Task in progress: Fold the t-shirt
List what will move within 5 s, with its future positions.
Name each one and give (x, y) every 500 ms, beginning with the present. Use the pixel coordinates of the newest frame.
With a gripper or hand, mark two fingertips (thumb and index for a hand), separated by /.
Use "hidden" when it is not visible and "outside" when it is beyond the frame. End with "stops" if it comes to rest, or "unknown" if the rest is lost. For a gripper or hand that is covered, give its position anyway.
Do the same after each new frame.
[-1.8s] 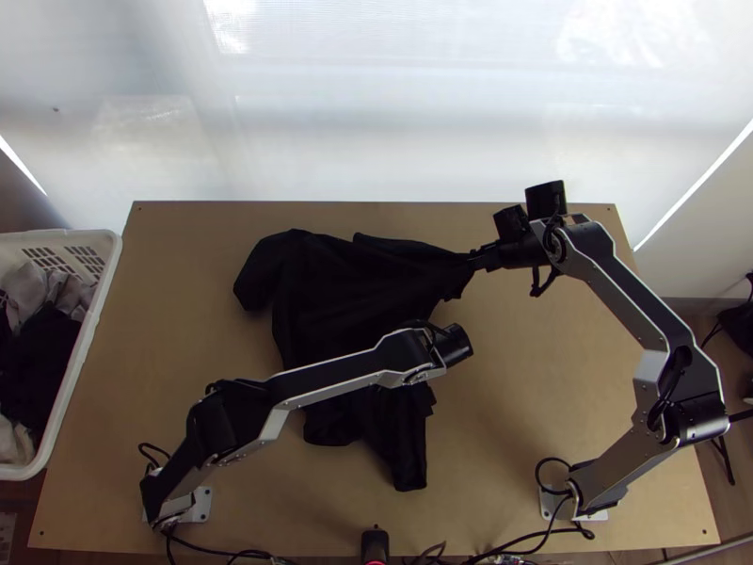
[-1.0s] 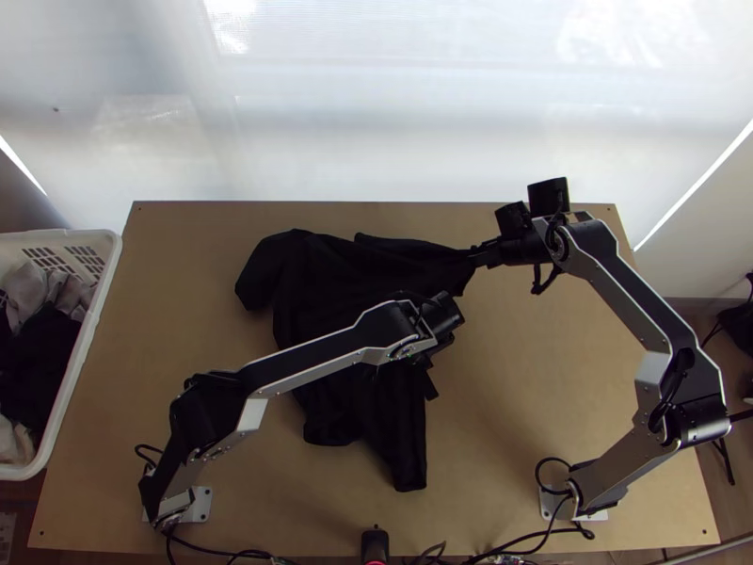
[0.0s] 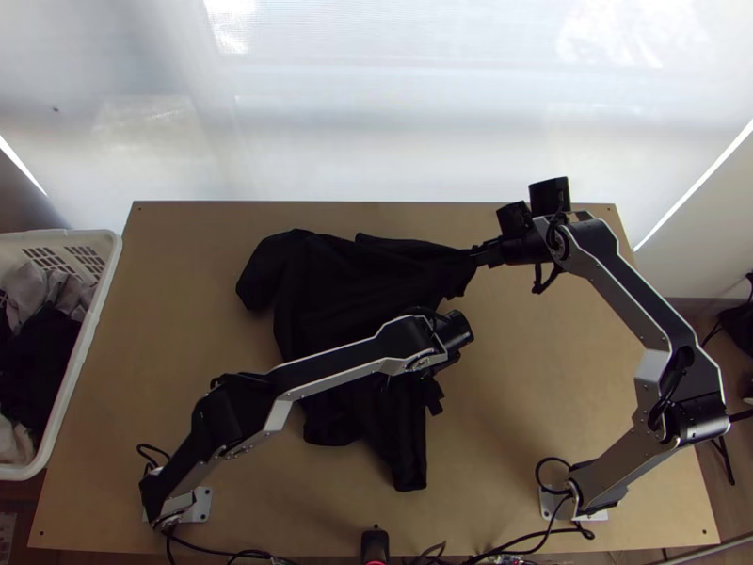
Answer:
black t-shirt: (353, 333) (354, 333) (364, 327) (386, 286) (396, 240) (396, 231) (395, 289) (394, 373) (396, 386) (398, 398) (400, 409)
robot's left gripper: (412, 373)/(424, 397) (414, 390)/(415, 391) (422, 364)/(422, 364) (368, 272)/(368, 272) (234, 171)/(234, 171) (109, 154)/(109, 154) (17, 254)/(17, 254) (178, 340)/(178, 340) (254, 395)/(254, 395) (286, 429)/(294, 444) (352, 325)/(370, 348)
robot's right gripper: (473, 253)/(473, 253) (473, 251)/(473, 251) (478, 247)/(478, 247) (512, 219)/(512, 219) (588, 167)/(588, 167) (669, 139)/(669, 139) (711, 163)/(711, 163) (571, 270)/(571, 270) (547, 333)/(547, 333) (564, 374)/(564, 374) (584, 392)/(584, 392)

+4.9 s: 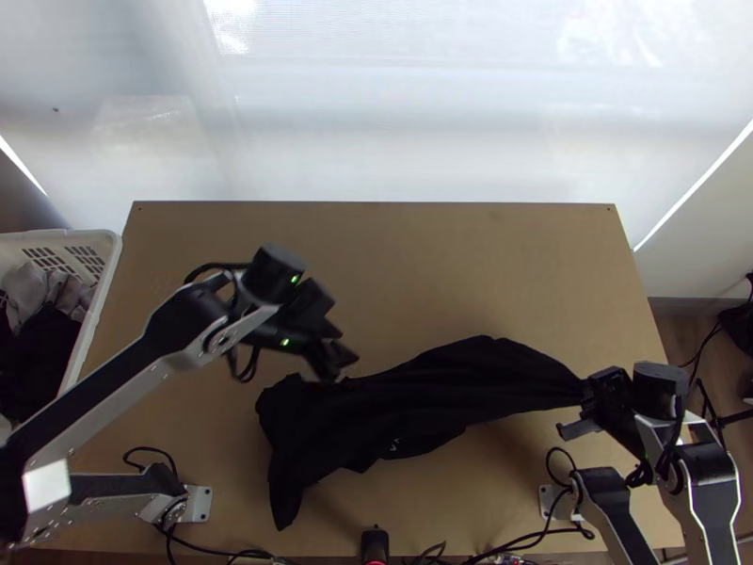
black t-shirt: (399, 408) (404, 410) (409, 411) (412, 396) (413, 358) (406, 277) (411, 272) (427, 324) (433, 337) stops
robot's left gripper: (339, 342)/(357, 367) (402, 322)/(420, 343) (432, 357)/(448, 378) (437, 359)/(448, 376) (427, 332)/(427, 332) (364, 196)/(364, 196) (366, 234)/(366, 234) (360, 317)/(381, 354) (345, 327)/(367, 356) (353, 350)/(372, 379) (361, 355)/(372, 372)
robot's right gripper: (581, 389)/(581, 389) (596, 397)/(596, 397) (601, 394)/(601, 394) (603, 390)/(603, 390) (610, 375)/(610, 375) (608, 260)/(608, 260) (590, 210)/(590, 209) (600, 262)/(600, 262) (599, 309)/(599, 309) stops

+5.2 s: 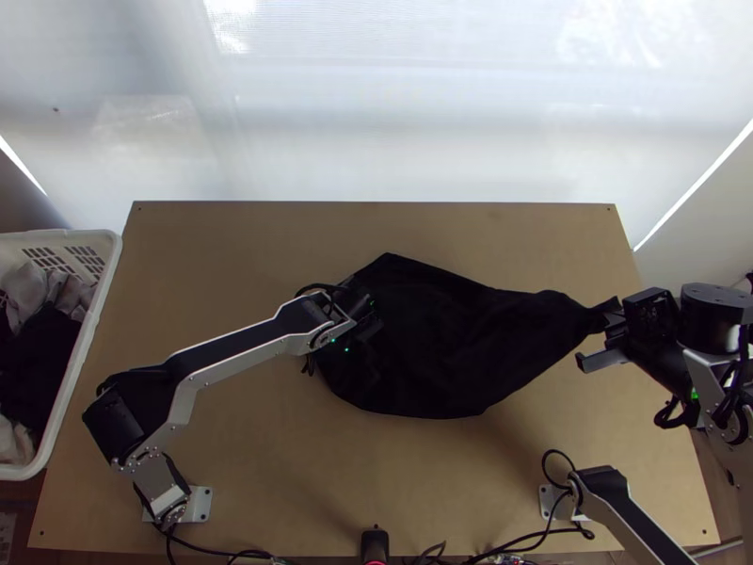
black t-shirt: (434, 338) (434, 335) (408, 284) (381, 232) (366, 239) (359, 285) (355, 318) (359, 317) stops
hand on the left: outside outside outside outside outside outside outside (278, 563)/(259, 556) (308, 550)/(288, 531) (309, 552)/(286, 546) (305, 557)/(279, 561)
robot's left gripper: (365, 355)/(369, 361) (362, 319)/(362, 319) (270, 161)/(270, 161) (90, 76)/(90, 76) outside outside (180, 174)/(180, 174) (220, 161)/(220, 161) (260, 148)/(260, 148) (276, 154)/(290, 158) (270, 166)/(305, 174)
robot's right gripper: (601, 313)/(601, 313) (604, 306)/(604, 306) (639, 220)/(639, 220) (690, 126)/(690, 126) outside (655, 156)/(655, 156) (529, 209)/(529, 209) (513, 205)/(513, 205) (507, 206)/(507, 206) (510, 209)/(510, 209) (508, 214)/(508, 214)

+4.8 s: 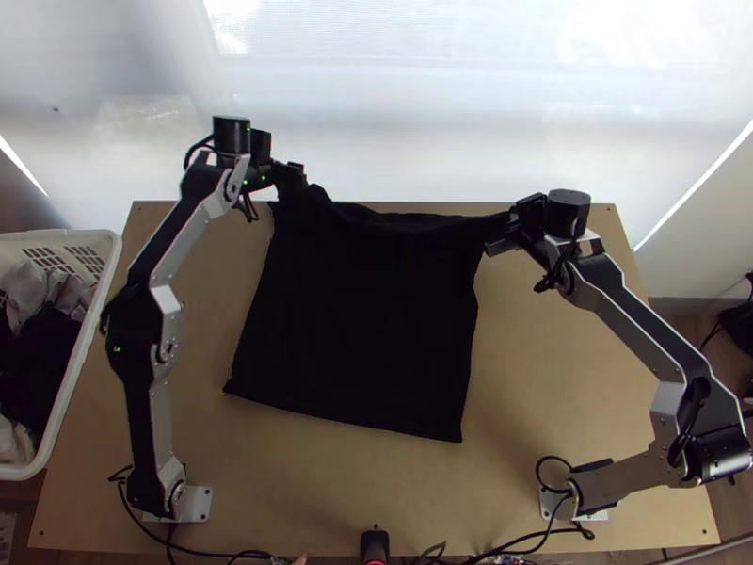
black t-shirt: (358, 312) (358, 312) (358, 312) (358, 312) (358, 312) (358, 312) (359, 309) (372, 287) (391, 243) (376, 204) (382, 251)
robot's left gripper: (272, 168)/(305, 175) (304, 208)/(338, 226) (370, 336)/(388, 374) (410, 395)/(418, 438) (440, 410)/(447, 453) (448, 432)/(450, 449) (442, 440)/(442, 440) (424, 348)/(424, 348) (293, 201)/(293, 201) (92, 108)/(92, 108) outside
robot's right gripper: (509, 213)/(509, 213) (509, 215)/(509, 215) (505, 215)/(505, 215) (503, 215)/(503, 215) (501, 217)/(501, 217) (504, 215)/(504, 215) (508, 213)/(508, 213) (530, 190)/(530, 190) (593, 150)/(593, 150) (673, 114)/(673, 114) outside

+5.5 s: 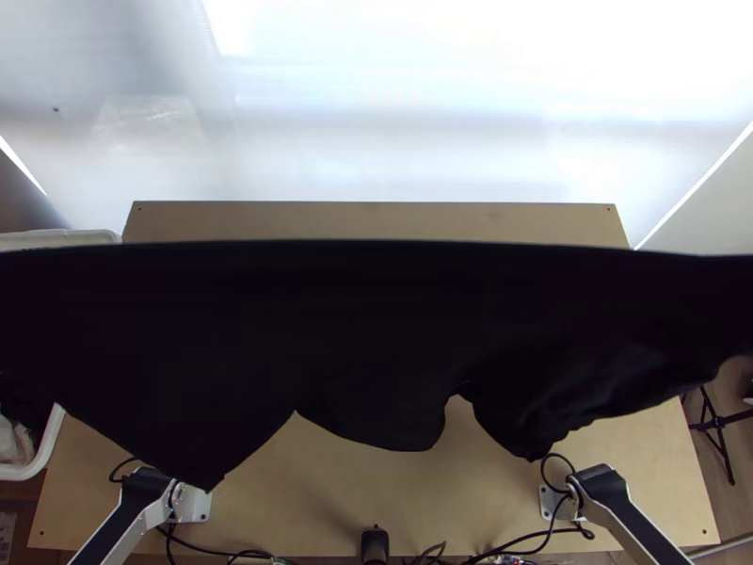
black t-shirt: (371, 338) (388, 338) (399, 336) (384, 322) (376, 314) (373, 312) (370, 308) (368, 303) (367, 300) (367, 304) (367, 311)
robot's left gripper: outside outside (130, 248)/(130, 248) (207, 228)/(207, 228) (235, 210)/(235, 210) (241, 211)/(241, 211) (246, 206)/(246, 206) (244, 196)/(244, 196) (240, 197)/(240, 197) (234, 207)/(234, 207) (234, 222)/(234, 222)
robot's right gripper: outside outside (678, 222)/(678, 222) (553, 183)/(553, 183) (508, 182)/(508, 182) (489, 189)/(489, 189) (482, 186)/(482, 186) (483, 183)/(483, 183) (481, 184)/(481, 184) (487, 192)/(487, 192) (493, 211)/(493, 211)

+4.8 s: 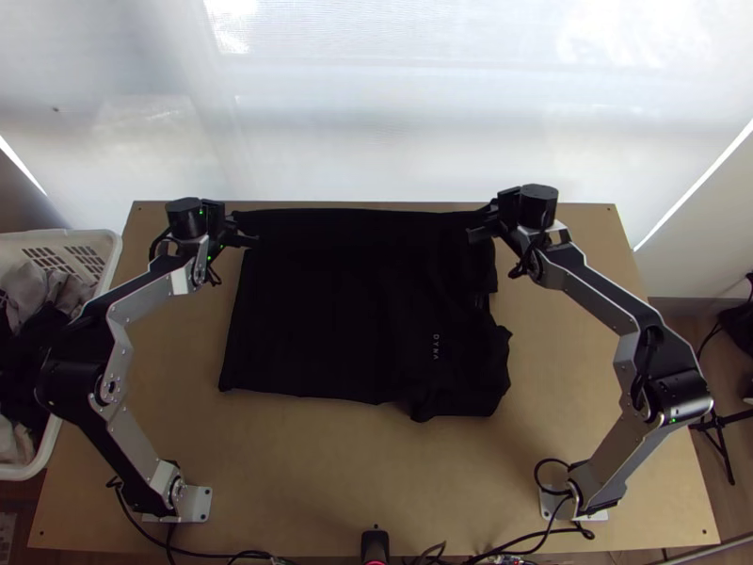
black t-shirt: (367, 308) (367, 314) (367, 321) (367, 324) (368, 325) stops
robot's left gripper: (234, 219)/(234, 219) (232, 230)/(232, 230) (230, 244)/(230, 244) (233, 259)/(233, 259) (234, 273)/(234, 273) (236, 288)/(236, 288) (231, 294)/(231, 294) (234, 304)/(234, 304) (234, 312)/(234, 312) (232, 318)/(232, 318) (220, 315)/(248, 324)
robot's right gripper: (491, 204)/(491, 204) (493, 218)/(493, 218) (488, 241)/(488, 241) (484, 261)/(484, 261) (475, 288)/(475, 288) (478, 301)/(478, 301) (479, 311)/(479, 311) (476, 314)/(476, 314) (476, 313)/(476, 313) (478, 316)/(478, 316) (462, 319)/(496, 302)

